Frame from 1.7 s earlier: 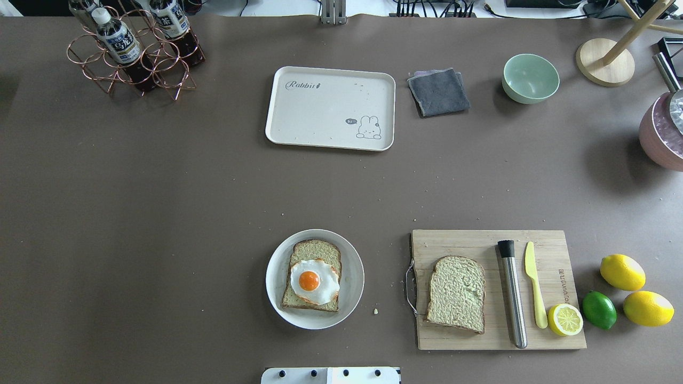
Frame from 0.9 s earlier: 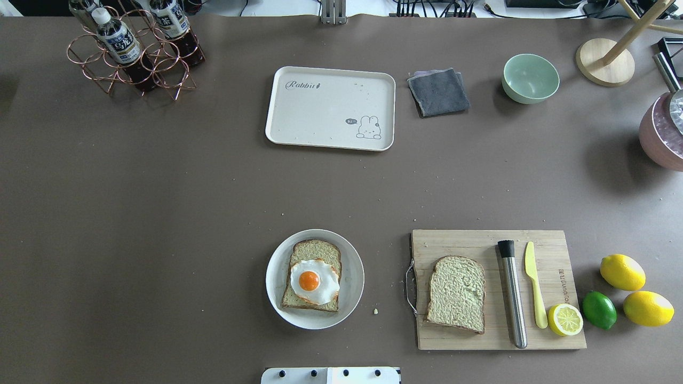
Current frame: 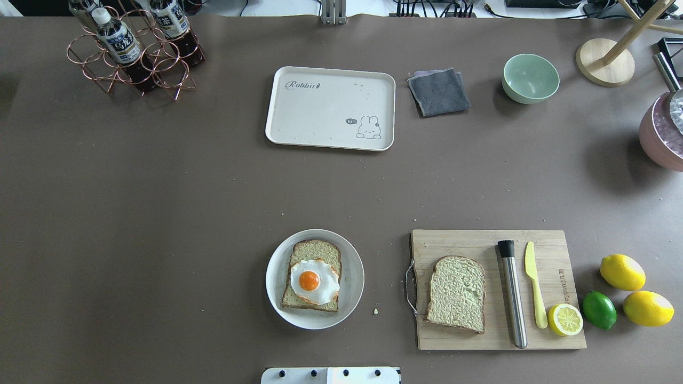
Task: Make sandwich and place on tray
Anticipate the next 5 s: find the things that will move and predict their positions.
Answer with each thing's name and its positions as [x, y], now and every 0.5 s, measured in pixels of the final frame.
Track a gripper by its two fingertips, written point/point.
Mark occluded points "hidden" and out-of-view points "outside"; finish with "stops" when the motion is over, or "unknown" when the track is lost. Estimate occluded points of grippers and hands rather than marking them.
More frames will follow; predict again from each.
robot's right gripper: outside outside outside outside outside outside outside outside outside outside [680, 105]/outside

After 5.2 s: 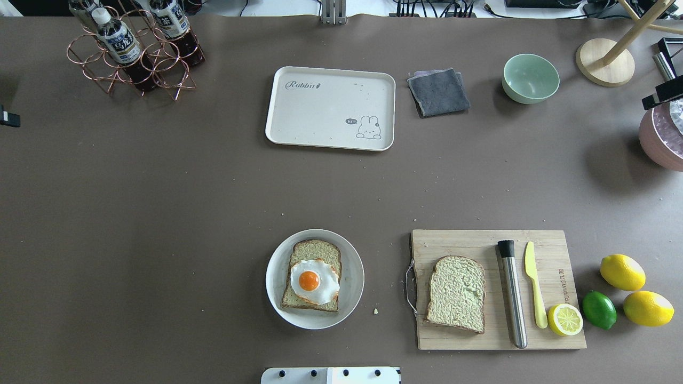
plain bread slice: [457, 294] [457, 294] [457, 294] [457, 294] [457, 294] [457, 294] [457, 294] [457, 294] [453, 291] [435, 281] [397, 272]
robot's left gripper: outside/[21, 123] [87, 146]/[125, 137] [141, 174]/[178, 164] [169, 190]/[207, 180] [186, 192]/[225, 182] [195, 197]/[234, 187] [197, 199]/[236, 189] [200, 198]/[239, 188] stops
robot's right gripper: [645, 105]/outside [578, 126]/[613, 127] [534, 178]/[571, 180] [479, 230]/[516, 231] [456, 265]/[494, 265] [462, 283]/[495, 283] [466, 289]/[493, 288] [467, 292]/[488, 291] [477, 287]/[479, 287] [461, 276]/[462, 277] [415, 261]/[417, 261]

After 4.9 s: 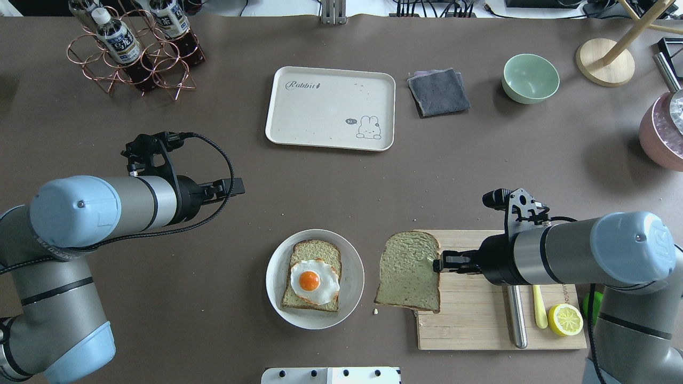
plain bread slice: [409, 272] [364, 272] [320, 273] [312, 276] [311, 276] [312, 276] [312, 276] [312, 276] [312, 274] [314, 269] [316, 264]
robot's left gripper: [203, 198]/[242, 188] [203, 199]/[242, 188] [203, 199]/[241, 188] [202, 199]/[240, 189] [204, 199]/[242, 189] [215, 207]/[253, 197] [239, 235]/[272, 228] [260, 264]/[277, 261] [260, 271]/[277, 268] [261, 273]/[276, 270] [269, 273]/[270, 272]
robot's right gripper: [435, 266]/[436, 266] [372, 260]/[374, 261] [341, 267]/[343, 267] [334, 271]/[338, 272] [318, 266]/[350, 269] [331, 237]/[368, 244] [372, 195]/[408, 207] [388, 185]/[423, 198] stops

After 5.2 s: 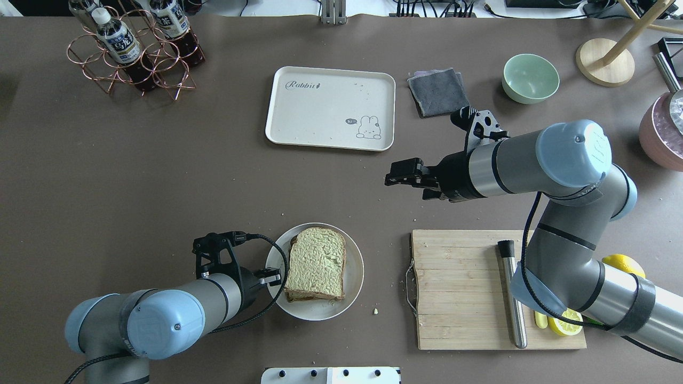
plain bread slice: [317, 262] [327, 225] [337, 187] [340, 152] [337, 120] [335, 88] [334, 87] [333, 91] stops
round white plate: [315, 272] [325, 235] [336, 198] [339, 163] [337, 130] [334, 97] [333, 96] [331, 101] stops
bread slice with brown crust: [314, 268] [325, 231] [336, 195] [339, 161] [337, 129] [334, 96] [333, 96] [332, 101] stops
robot's left gripper: [270, 272]/[271, 271] [277, 254]/[278, 254] [285, 217]/[286, 216] [303, 159]/[304, 158] [295, 106]/[296, 105] [297, 108]/[298, 107] [300, 117]/[301, 116] [293, 120]/[298, 116] [286, 114]/[295, 108] [262, 119]/[280, 104] [216, 131]/[249, 109]
robot's right gripper: [387, 181]/[422, 194] [389, 181]/[424, 194] [430, 183]/[465, 198] [464, 177]/[497, 194] [470, 173]/[504, 190] [472, 169]/[505, 187] [473, 165]/[507, 183] [473, 164]/[507, 182] [474, 164]/[507, 182] [475, 162]/[508, 180] [494, 147]/[527, 165]

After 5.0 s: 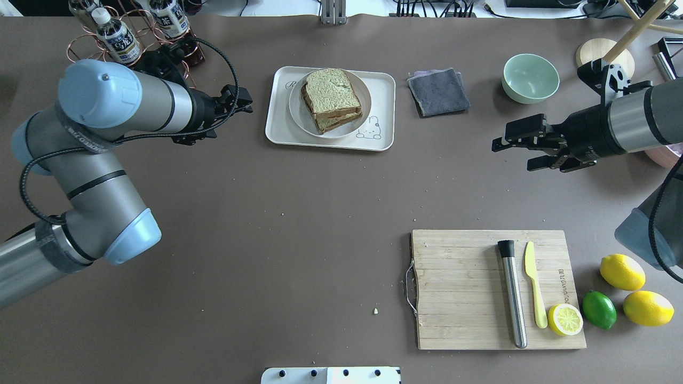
robot's left gripper: [214, 132]/[247, 109] [139, 133]/[177, 118] [22, 121]/[69, 118] outside outside outside outside outside outside stops
robot's right gripper: [496, 146]/[528, 163] [549, 126]/[584, 136] [652, 136]/outside outside outside outside outside outside outside stops

